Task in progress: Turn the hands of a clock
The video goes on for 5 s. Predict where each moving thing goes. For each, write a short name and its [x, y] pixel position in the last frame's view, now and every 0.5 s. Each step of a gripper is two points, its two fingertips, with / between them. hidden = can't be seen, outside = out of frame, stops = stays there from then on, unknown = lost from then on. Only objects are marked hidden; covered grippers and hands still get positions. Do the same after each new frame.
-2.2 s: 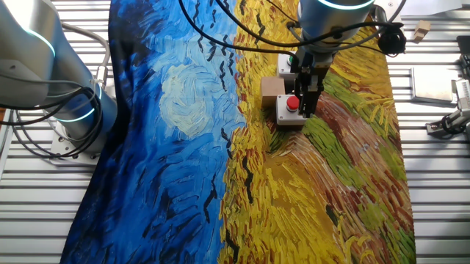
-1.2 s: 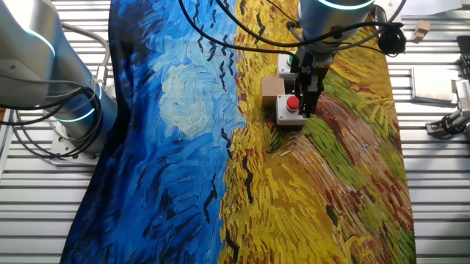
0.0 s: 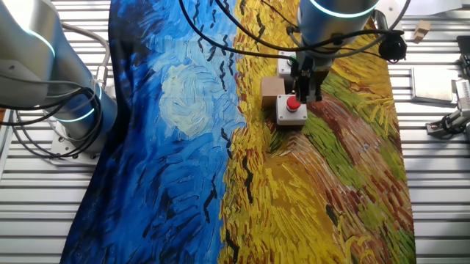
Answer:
gripper: [299, 92]/[300, 99] [299, 96]/[299, 96] [301, 101]/[301, 101] [315, 124]/[315, 124] [329, 137]/[329, 137] stops

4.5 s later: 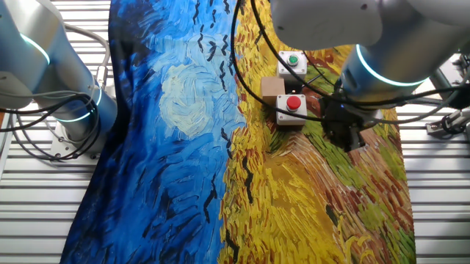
gripper: [327, 137]/[327, 137] [327, 137]/[327, 137] [336, 115]/[336, 115] [335, 96]/[335, 96] [334, 96]/[334, 96] [328, 77]/[328, 77] [327, 67]/[327, 67] [327, 66]/[327, 66] [323, 61]/[323, 61] stops

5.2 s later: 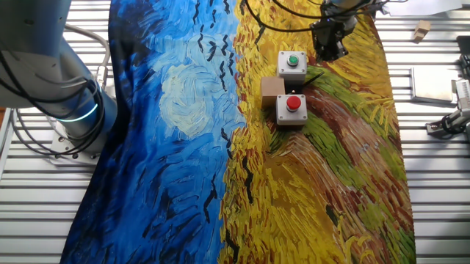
gripper: [320, 62]/[320, 62] [319, 62]/[319, 62] [318, 68]/[318, 68] [319, 74]/[319, 74] [321, 81]/[321, 81] [321, 88]/[321, 88] [321, 92]/[321, 92] [325, 83]/[325, 83] [322, 77]/[322, 77] [321, 79]/[321, 79] [320, 84]/[320, 84]

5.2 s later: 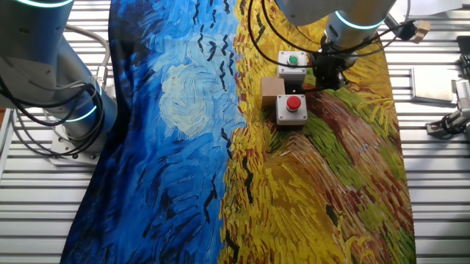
black clock hand: [314, 90] [314, 94] [314, 94] [314, 95] [314, 98] [313, 100] [312, 102] stops
gripper: [320, 87]/[320, 87] [319, 93]/[319, 93] [319, 93]/[319, 93] [320, 92]/[320, 92] [320, 95]/[320, 95] [315, 100]/[315, 100] stops

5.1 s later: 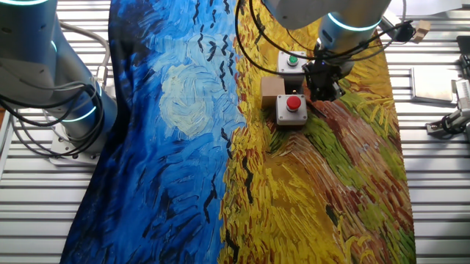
gripper: [315, 100]/[315, 100] [321, 90]/[321, 90] [332, 108]/[332, 108] [341, 124]/[341, 124] [340, 124]/[340, 124] [348, 149]/[348, 149] [355, 166]/[355, 166] [355, 167]/[355, 167] [361, 179]/[361, 179] stops

